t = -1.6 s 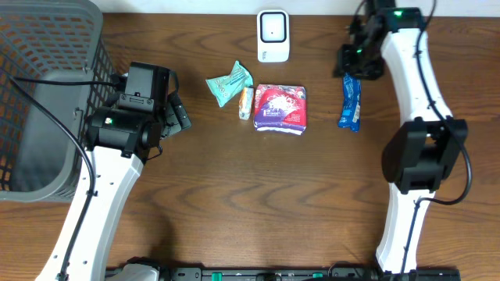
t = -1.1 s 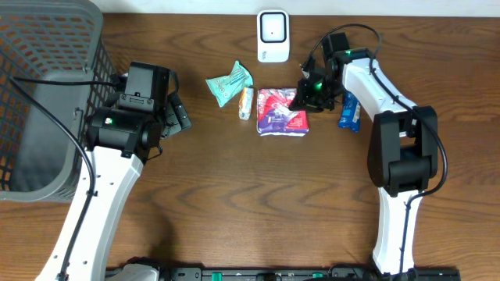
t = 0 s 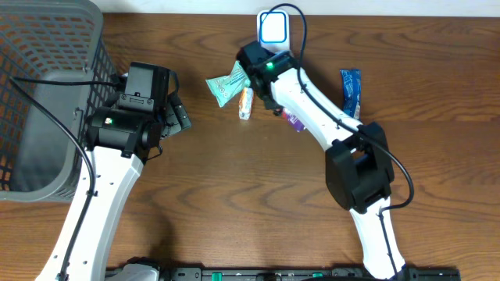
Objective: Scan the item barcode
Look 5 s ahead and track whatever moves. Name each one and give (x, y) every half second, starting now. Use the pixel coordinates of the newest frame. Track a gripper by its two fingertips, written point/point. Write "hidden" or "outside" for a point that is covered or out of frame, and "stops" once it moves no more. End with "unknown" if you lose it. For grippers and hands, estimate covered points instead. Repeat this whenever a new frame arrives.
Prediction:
purple and red soft pack: (301, 103) (308, 99) (315, 96) (314, 96) (312, 98) (309, 99) (311, 99) (314, 100) (316, 99) (316, 97) (316, 95)
right gripper: (281, 104)/(286, 101) (286, 103)/(293, 97) (290, 102)/(299, 93) (298, 99)/(306, 93) (307, 96)/(313, 94) (316, 93)/(320, 96) (317, 101)/(324, 103) (315, 111)/(327, 112) (318, 116)/(334, 116) (340, 101)/(355, 101) (352, 95)/(366, 95)

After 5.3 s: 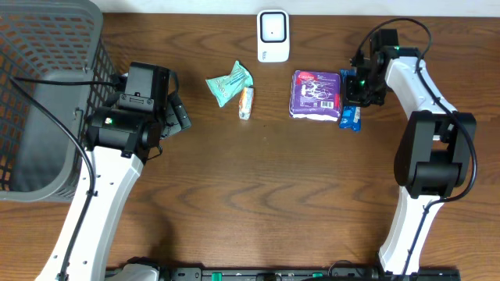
purple and red soft pack: (316, 95) (316, 95) (316, 95) (316, 95) (316, 95) (318, 95) (322, 95) (331, 95) (337, 95) stops
blue snack bar wrapper: (351, 100) (362, 101) (366, 101) (368, 99) stops
small orange tissue pack: (246, 103) (246, 103) (246, 103) (246, 103) (246, 103) (246, 103) (246, 103) (246, 103) (246, 103) (246, 103) (280, 101)
right gripper: (345, 101)/(358, 101) (352, 94)/(364, 92) (350, 86)/(368, 85) (346, 79)/(371, 79) (336, 75)/(365, 76) (308, 85)/(326, 84) (282, 90)/(296, 89) (262, 89)/(282, 89) (247, 94)/(269, 94) (241, 108)/(258, 108) (274, 103)/(287, 103)

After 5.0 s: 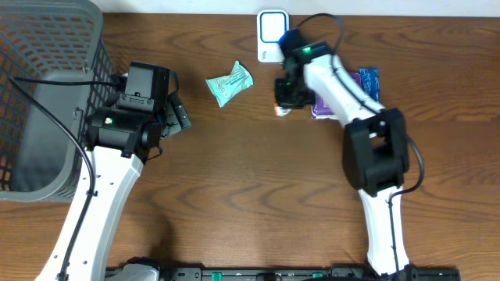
small orange tissue pack: (283, 101) (290, 101) (297, 101) hidden (298, 101) (298, 101) hidden (298, 101) stops
right gripper: (277, 103)/(290, 103) (253, 89)/(268, 92) (229, 74)/(247, 82) (219, 90)/(237, 86) (226, 99)/(241, 87) (217, 95)/(247, 90) (209, 78)/(248, 76) (203, 73)/(242, 72) (215, 87)/(245, 83) (224, 95)/(243, 90) (232, 101)/(242, 97)

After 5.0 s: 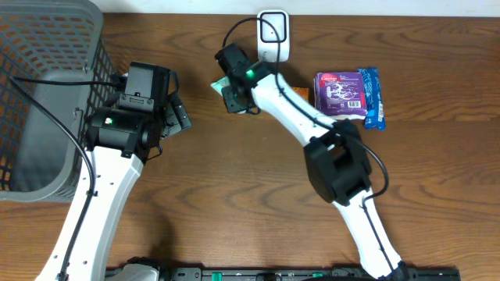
mint green wipes packet: (232, 93) (234, 97) (234, 99) (234, 99) (234, 99) hidden (229, 98) (234, 96) (241, 92) (244, 97) (248, 103)
right gripper: (231, 101)/(241, 97) (238, 97)/(251, 104) (238, 91)/(254, 102) (229, 85)/(248, 87) (220, 89)/(246, 87) (216, 101)/(237, 90) (220, 107)/(232, 94) (230, 99)/(238, 94) (240, 90)/(245, 93) (239, 93)/(251, 95) (239, 97)/(257, 97)

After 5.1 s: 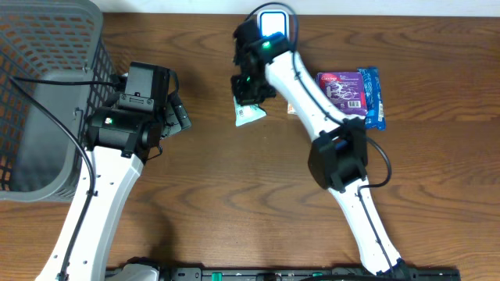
purple and red soft pack: (341, 95) (341, 95) (341, 95) (341, 95) (341, 95) (341, 95) (341, 96) (345, 97) (355, 91) (338, 91) (323, 97)
mint green wipes packet: (248, 104) (253, 94) (257, 89) stops
right gripper: (239, 98)/(258, 98) (243, 98)/(257, 97) (248, 81)/(272, 81) (315, 59)/(349, 59) (376, 71)/(413, 73) (382, 82)/(407, 92) (365, 88)/(380, 96) (352, 92)/(359, 97) (346, 89)/(350, 88) (308, 100)/(316, 93) (302, 104)/(313, 99)

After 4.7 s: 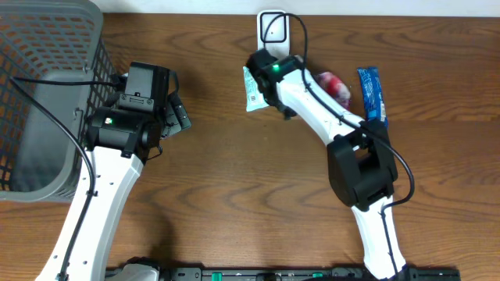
purple and red soft pack: (325, 94) (322, 100) (319, 106) (318, 108) (308, 87) (282, 32) (279, 23) (356, 22) (451, 67) (495, 114) (495, 114)
right gripper: (290, 109)/(298, 100) (310, 100)/(323, 98) (330, 91)/(347, 96) (326, 102)/(336, 108) (317, 83)/(321, 87) (298, 30)/(302, 35) (294, 28)/(297, 32) (374, 22)/(377, 27) (448, 44)/(452, 49) outside outside

